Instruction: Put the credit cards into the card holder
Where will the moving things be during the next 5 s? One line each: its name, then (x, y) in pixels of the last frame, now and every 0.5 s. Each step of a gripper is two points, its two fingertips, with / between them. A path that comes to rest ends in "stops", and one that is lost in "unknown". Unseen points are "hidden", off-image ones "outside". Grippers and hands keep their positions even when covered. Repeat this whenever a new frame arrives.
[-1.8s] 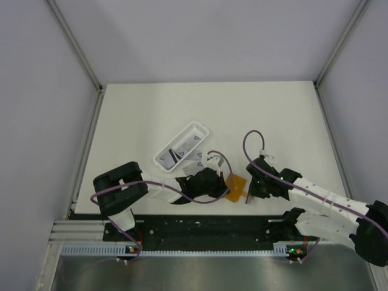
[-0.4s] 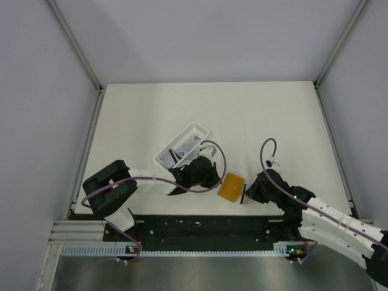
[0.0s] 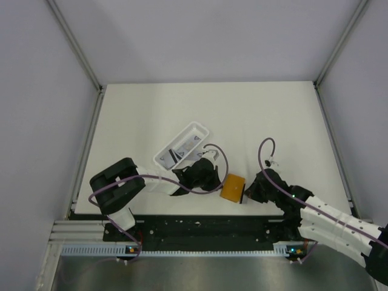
silver credit card with black stripe: (246, 194) (245, 193) (245, 193) (245, 193) (242, 189) (231, 184) (230, 188) stops
robot's left gripper: (221, 186)/(221, 186) (224, 188)/(224, 188) (223, 186)/(223, 186) (217, 181)/(217, 181) (218, 183)/(218, 183) (224, 185)/(224, 185) (226, 189)/(226, 189) (218, 191)/(218, 191) (203, 185)/(203, 185) (234, 190)/(234, 190) (224, 191)/(224, 191)
robot's right gripper: (245, 192)/(245, 192) (244, 191)/(244, 191) (243, 191)/(243, 191) (243, 191)/(243, 191) (239, 189)/(239, 189) (230, 184)/(230, 184) stops

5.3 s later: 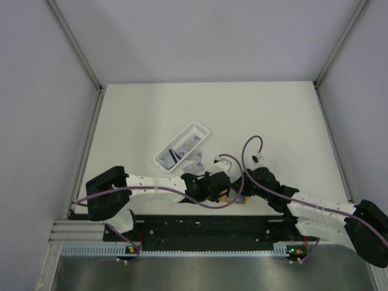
silver credit card with black stripe: (231, 187) (232, 187) (235, 187) (242, 190) (248, 194) (248, 195) (246, 194) stops
robot's left gripper: (216, 192)/(216, 192) (223, 192)/(223, 192) (226, 193)/(226, 193) (227, 193)/(227, 193) (227, 193)/(227, 193) (227, 193)/(227, 193) (227, 194)/(227, 194) (224, 192)/(224, 192) (233, 189)/(233, 189) (235, 196)/(235, 196) (224, 194)/(224, 194)
robot's right gripper: (231, 185)/(231, 185) (232, 186)/(232, 186) (232, 186)/(232, 186) (243, 189)/(243, 189) (248, 192)/(248, 192) (249, 193)/(249, 193) (244, 192)/(244, 192) stops

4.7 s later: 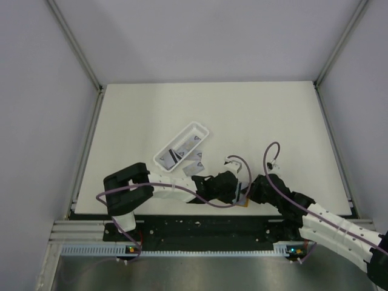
orange card holder: (233, 192) (230, 190) (229, 189) (230, 189) (230, 188) (226, 187) (233, 192) (235, 193) stops
silver credit card with black stripe: (243, 193) (244, 194) (244, 195) (244, 195) (244, 195) (244, 195) (244, 195) (239, 194) stops
robot's left gripper: (234, 196)/(234, 196) (217, 195)/(217, 195) (214, 189)/(214, 189) (219, 178)/(219, 178) (231, 181)/(231, 181) (219, 181)/(219, 181) (222, 190)/(222, 190) (224, 195)/(224, 195) (222, 196)/(222, 196) (215, 187)/(215, 187) (230, 192)/(230, 192)
robot's right gripper: (242, 191)/(242, 191) (244, 192)/(244, 192) (244, 192)/(244, 192) (244, 192)/(244, 192) (244, 192)/(244, 192) (243, 192)/(243, 192) (243, 193)/(243, 193) (237, 193)/(237, 193) (233, 194)/(233, 194) stops

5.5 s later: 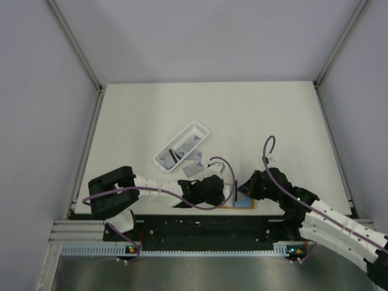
silver credit card with black stripe: (239, 191) (250, 195) (254, 198) (254, 198) (257, 199) (258, 199) (259, 197) (259, 196) (254, 193) stops
robot's left gripper: (223, 198)/(223, 198) (224, 197)/(224, 197) (238, 189)/(238, 189) (245, 196)/(245, 196) (246, 198)/(246, 198) (245, 197)/(245, 197) (241, 196)/(241, 196) (235, 197)/(235, 197) stops
robot's right gripper: (239, 189)/(239, 189) (250, 194)/(250, 194) (253, 196)/(253, 196) (253, 196)/(253, 196) (256, 197)/(256, 197) (259, 199)/(259, 199) (259, 199)/(259, 199) (260, 199)/(260, 199) (250, 188)/(250, 188) (249, 190)/(249, 190) (250, 192)/(250, 192)

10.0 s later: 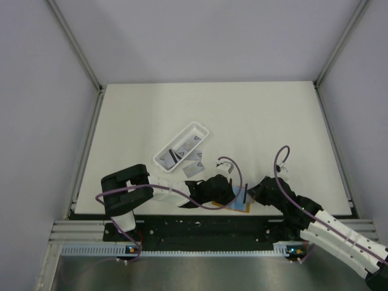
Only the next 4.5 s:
orange card holder: (232, 197) (230, 197) (229, 197) (227, 197) (226, 198) (225, 197) (224, 192) (223, 189) (223, 189) (222, 192)
silver credit card with black stripe: (249, 194) (245, 194) (241, 193) (244, 194) (246, 195) (246, 195) (246, 193) stops
robot's left gripper: (234, 197)/(234, 197) (233, 197)/(233, 197) (230, 198)/(230, 198) (228, 198)/(228, 198) (228, 198)/(228, 198) (226, 198)/(226, 198) (220, 196)/(220, 196) (217, 192)/(217, 192) (213, 182)/(213, 182) (214, 193)/(214, 193)
robot's right gripper: (248, 191)/(248, 191) (245, 191)/(245, 191) (240, 190)/(240, 190) (242, 191)/(242, 191) (245, 192)/(245, 192) (246, 193)/(246, 193) (246, 192)/(246, 192) (246, 191)/(246, 191) stops

